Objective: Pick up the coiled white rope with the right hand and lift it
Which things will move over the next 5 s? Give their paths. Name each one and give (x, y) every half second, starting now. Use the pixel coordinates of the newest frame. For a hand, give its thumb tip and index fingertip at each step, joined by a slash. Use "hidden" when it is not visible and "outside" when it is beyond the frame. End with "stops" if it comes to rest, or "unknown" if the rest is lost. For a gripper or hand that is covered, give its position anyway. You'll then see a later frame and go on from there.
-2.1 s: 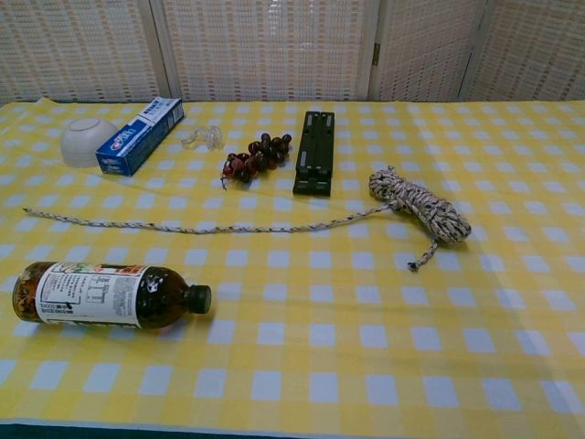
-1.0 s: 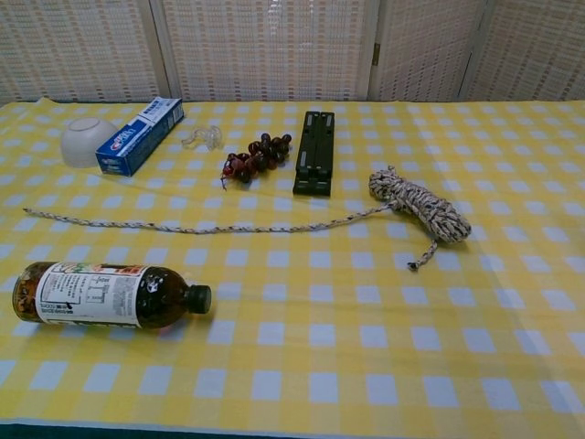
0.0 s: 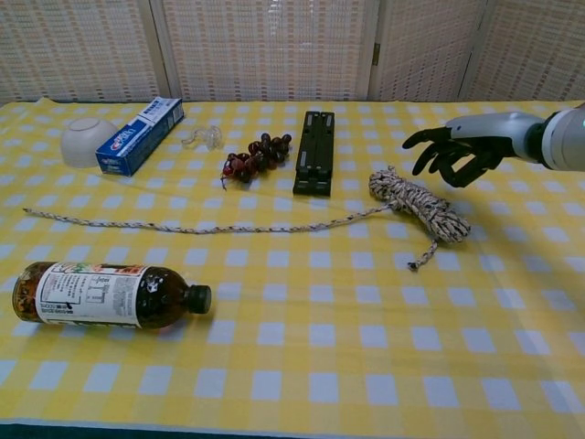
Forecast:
coiled white speckled rope: (409, 205) (397, 218) (395, 219) (395, 219) (395, 219) (395, 219) (399, 217) (404, 202) (403, 188) (396, 187) (389, 189)
left robot hand: outside outside outside outside outside outside outside outside (20, 191)/(48, 147) (54, 206)/(71, 181) (66, 223)/(79, 202)
right robot hand: (441, 163)/(404, 146) (406, 196)/(364, 177) (431, 199)/(390, 146) (440, 236)/(400, 173) (417, 234)/(385, 192) (414, 231)/(389, 198) (412, 225)/(396, 200) (412, 208)/(401, 185) (411, 194)/(399, 170) (404, 193)/(391, 169) (397, 195)/(384, 170)

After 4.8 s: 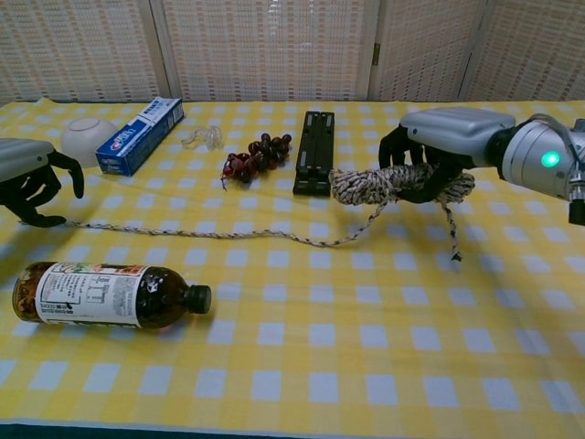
coiled white speckled rope: (390, 187) (387, 190) (388, 192) (388, 192) (383, 185) (353, 174) (294, 192) (265, 182) (283, 116) (310, 60) (329, 47)
left robot hand: (64, 220)/(80, 196) (69, 227)/(79, 211) (70, 229)/(73, 219) (69, 227)/(71, 220) (73, 213)/(75, 207) (82, 159)/(84, 153) (154, 73)/(156, 66) (230, 48)/(232, 40) (185, 88)/(188, 80) (115, 133)/(119, 125) (75, 158)/(79, 150)
right robot hand: (399, 194)/(385, 169) (395, 197)/(382, 172) (396, 198)/(383, 175) (397, 199)/(385, 175) (391, 192)/(379, 166) (367, 184)/(351, 151) (308, 206)/(292, 166) (270, 192)/(263, 153) (279, 123)/(287, 90) (299, 62)/(318, 30) (317, 41)/(335, 5)

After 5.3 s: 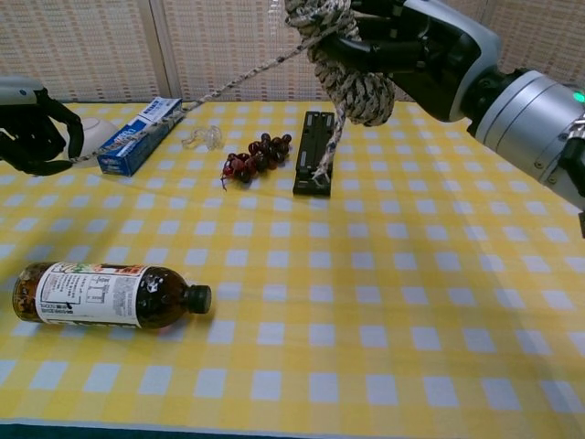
coiled white speckled rope: (335, 49) (302, 89) (261, 163) (229, 192) (240, 157) (272, 95) (294, 70) (297, 73) (307, 77) (319, 80) (342, 78)
left robot hand: (70, 164)/(73, 156) (93, 139)/(96, 133) (159, 74)/(162, 67) (249, 60)/(251, 54) (261, 85)/(264, 78) (206, 124)/(210, 116) (151, 135)/(155, 126) (141, 134)/(148, 122) outside outside outside
right robot hand: (322, 41)/(338, 5) (304, 100)/(307, 38) (269, 175)/(261, 126) (224, 201)/(226, 161) (231, 161)/(245, 128) (261, 93)/(287, 73) (281, 59)/(305, 38) (284, 70)/(304, 36) (297, 78)/(311, 37) (314, 82)/(322, 37) (337, 78)/(345, 37)

